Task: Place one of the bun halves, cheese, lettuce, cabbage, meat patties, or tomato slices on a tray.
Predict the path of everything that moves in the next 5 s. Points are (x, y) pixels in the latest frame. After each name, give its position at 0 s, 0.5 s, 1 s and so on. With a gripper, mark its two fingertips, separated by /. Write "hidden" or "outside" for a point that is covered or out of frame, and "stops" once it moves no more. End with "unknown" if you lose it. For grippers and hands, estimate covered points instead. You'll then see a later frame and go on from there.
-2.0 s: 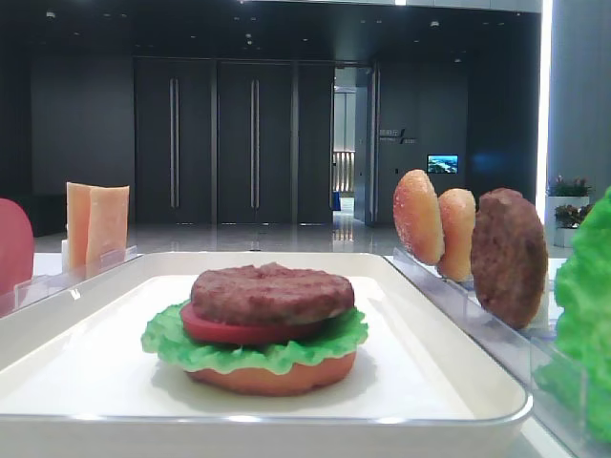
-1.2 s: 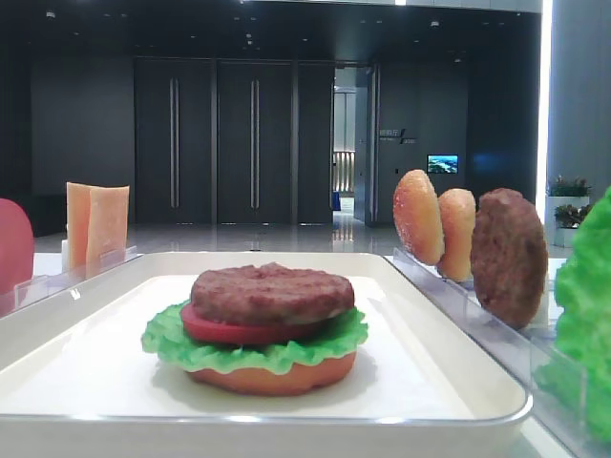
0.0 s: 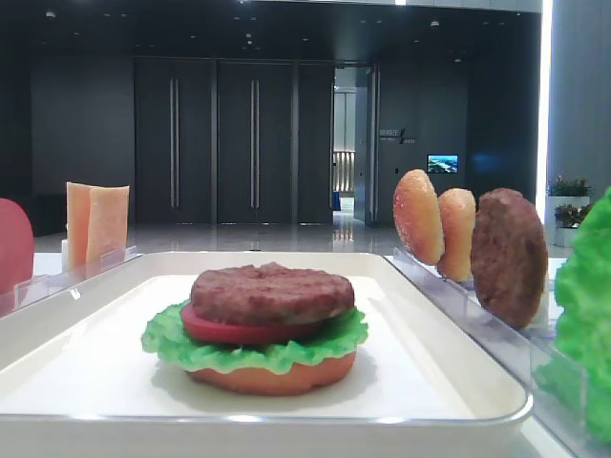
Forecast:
robot's left gripper: outside outside outside outside outside/(28, 91) (36, 110)/(92, 111) (81, 158)/(138, 159) (92, 181)/(149, 183) (103, 182)/(158, 183) (106, 206)/(161, 207) (104, 213)/(149, 214)

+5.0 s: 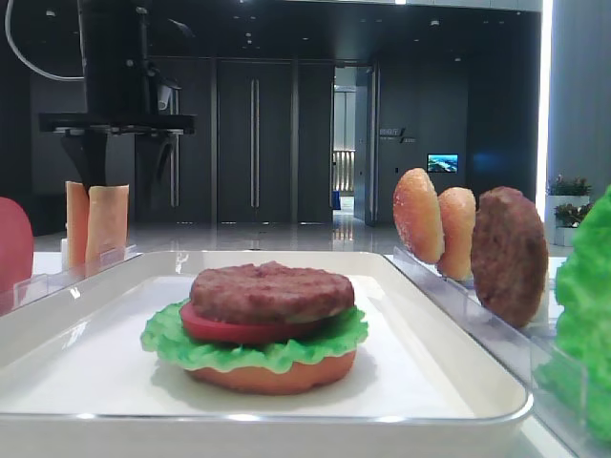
orange cheese slice: (107, 230) (109, 230) (119, 207) (125, 167) (107, 123) (89, 81) (74, 100) (198, 124) (305, 165) (290, 214) (282, 222)
robot's left gripper: (102, 213)/(146, 215) (110, 213)/(124, 214) (119, 208)/(122, 208) (134, 142)/(137, 142) (141, 72)/(145, 71) (74, 56)/(78, 55) (61, 75)/(65, 73) (195, 95)/(199, 93) (287, 131)/(291, 127) (277, 170)/(281, 166) (261, 199)/(265, 196)

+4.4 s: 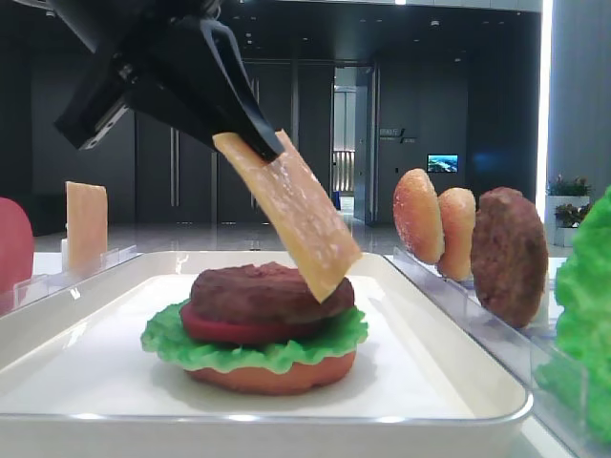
orange cheese slice: (292, 212) (284, 221) (276, 229) (268, 238) (261, 252) (255, 266) (251, 274) stops
robot's left gripper: (274, 173)/(278, 169) (263, 196)/(268, 192) (251, 208)/(255, 205) (245, 213)/(249, 209) (225, 227)/(270, 194) (190, 251)/(261, 204) (147, 239)/(222, 199) (14, 154)/(87, 137) outside/(60, 128) outside outside

